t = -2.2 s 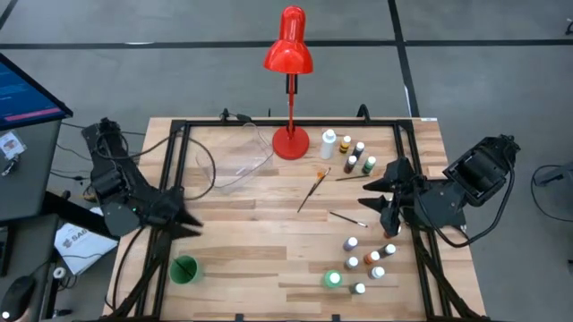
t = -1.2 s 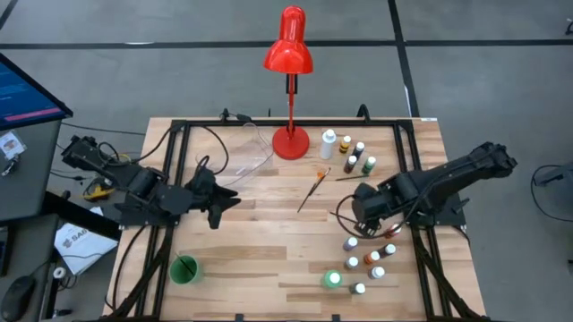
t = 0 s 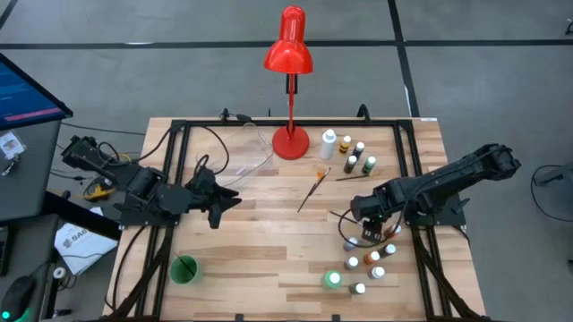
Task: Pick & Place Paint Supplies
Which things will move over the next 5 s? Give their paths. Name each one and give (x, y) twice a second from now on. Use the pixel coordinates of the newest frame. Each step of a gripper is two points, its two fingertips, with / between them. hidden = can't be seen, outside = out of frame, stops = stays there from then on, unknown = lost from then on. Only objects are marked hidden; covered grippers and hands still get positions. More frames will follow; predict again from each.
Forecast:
black paintbrush with silver ferrule: (348, 219) (348, 219) (348, 219) (348, 221) (345, 209) (319, 208) (287, 211) (269, 225) (260, 222) stops
robot's left gripper: (239, 193)/(241, 199) (239, 193)/(241, 199) (239, 193)/(242, 199) (239, 193)/(242, 199) (240, 195)/(242, 201) (258, 202)/(259, 213) (254, 197)/(253, 209) (240, 196)/(237, 210) (252, 227)/(249, 239) (245, 219)/(241, 232) (255, 215)/(252, 227)
robot's right gripper: (367, 228)/(370, 218) (367, 230)/(370, 217) (367, 230)/(368, 219) (368, 225)/(368, 224) (364, 216)/(364, 215) (338, 207)/(338, 207) (307, 215)/(307, 215) (284, 239)/(284, 239) (282, 231)/(282, 231) stops

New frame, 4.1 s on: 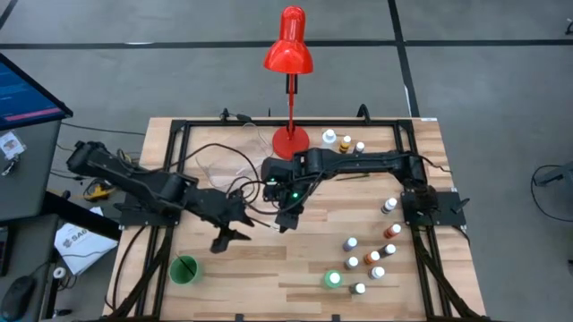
black paintbrush with silver ferrule: (258, 222) (257, 222) (257, 222) (256, 222) (256, 223) (252, 213) (241, 191) (224, 211) (215, 219) (209, 222) (205, 224)
robot's left gripper: (254, 226)/(251, 238) (245, 213)/(241, 226) (256, 215)/(253, 227) (256, 217)/(254, 225) (254, 224)/(253, 225) (253, 217)/(253, 217) (238, 192)/(238, 192) (224, 219)/(224, 219) (208, 229)/(208, 229) stops
robot's right gripper: (282, 231)/(282, 231) (282, 231)/(282, 231) (281, 232)/(281, 232) (279, 232)/(279, 232) (279, 232)/(279, 232) (281, 223)/(282, 219) (280, 190)/(280, 182) (261, 210)/(261, 198) (232, 224)/(232, 212) (220, 221)/(220, 209) (219, 216)/(219, 211)

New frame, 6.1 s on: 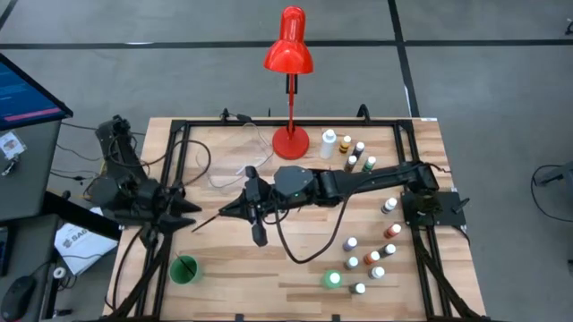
black paintbrush with silver ferrule: (209, 221) (209, 232) (210, 244) (211, 250) (211, 250) (211, 250) (243, 246) (253, 247) stops
robot's left gripper: (201, 209)/(195, 220) (189, 176)/(185, 186) (191, 180)/(187, 190) (191, 180)/(187, 189) (191, 180)/(187, 189) (191, 180)/(187, 190) (191, 179)/(188, 188) (202, 192)/(201, 203) (235, 232)/(232, 242) (239, 243)/(240, 253) (234, 250)/(236, 261)
robot's right gripper: (221, 212)/(221, 212) (211, 237)/(211, 237) (205, 247)/(205, 247) (208, 253)/(208, 253) (208, 252)/(208, 251) (207, 252)/(207, 249) (215, 248)/(213, 238) (300, 228)/(299, 218) (338, 215)/(340, 206) (359, 218)/(363, 209) (358, 221)/(361, 211)

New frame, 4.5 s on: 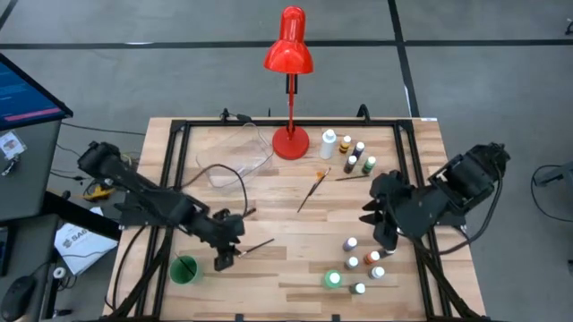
black paintbrush with silver ferrule: (255, 248) (255, 248) (255, 248) (255, 248) (256, 249) (253, 248) (214, 252) (179, 259) (165, 273) (171, 275) (178, 276)
robot's left gripper: (239, 243)/(240, 253) (234, 250)/(236, 261) (237, 249)/(239, 261) (237, 252)/(238, 262) (236, 254)/(236, 256) (235, 254)/(235, 254) (207, 261)/(207, 261) (148, 262)/(148, 262) (139, 275)/(139, 275) (142, 276)/(144, 277) (188, 265)/(192, 264)

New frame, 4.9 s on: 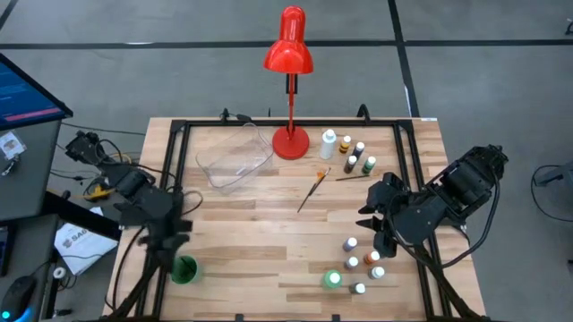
paintbrush with orange bristles: (310, 192) (310, 192) (310, 192) (310, 192) (310, 192) (310, 192) (303, 200) (293, 212) (289, 216) stops
robot's left gripper: (167, 273)/(172, 274) (258, 206)/(259, 205) (278, 206)/(278, 206) (262, 179)/(259, 179) stops
robot's right gripper: (356, 221)/(358, 212) (351, 206)/(355, 198) (339, 179)/(345, 173) (323, 177)/(324, 177) (325, 178)/(325, 178) (324, 171)/(324, 171) (319, 178)/(319, 178) (294, 195)/(294, 195) (339, 184)/(339, 184) stops

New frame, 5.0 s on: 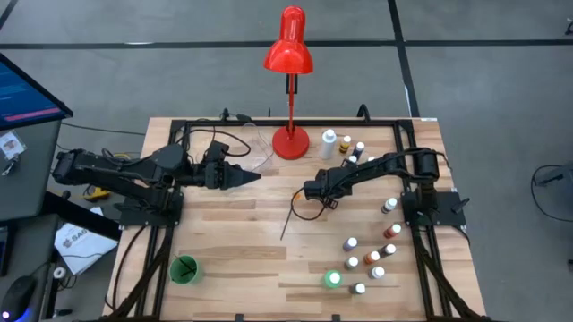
robot's right gripper: (341, 182)/(341, 182) (327, 200)/(327, 200) (356, 187)/(356, 187) (359, 179)/(359, 179) (352, 189)/(352, 189) (355, 184)/(355, 184) (365, 176)/(365, 176) (349, 196)/(349, 196) (353, 190)/(353, 190) (366, 175)/(366, 175) (356, 185)/(356, 185)

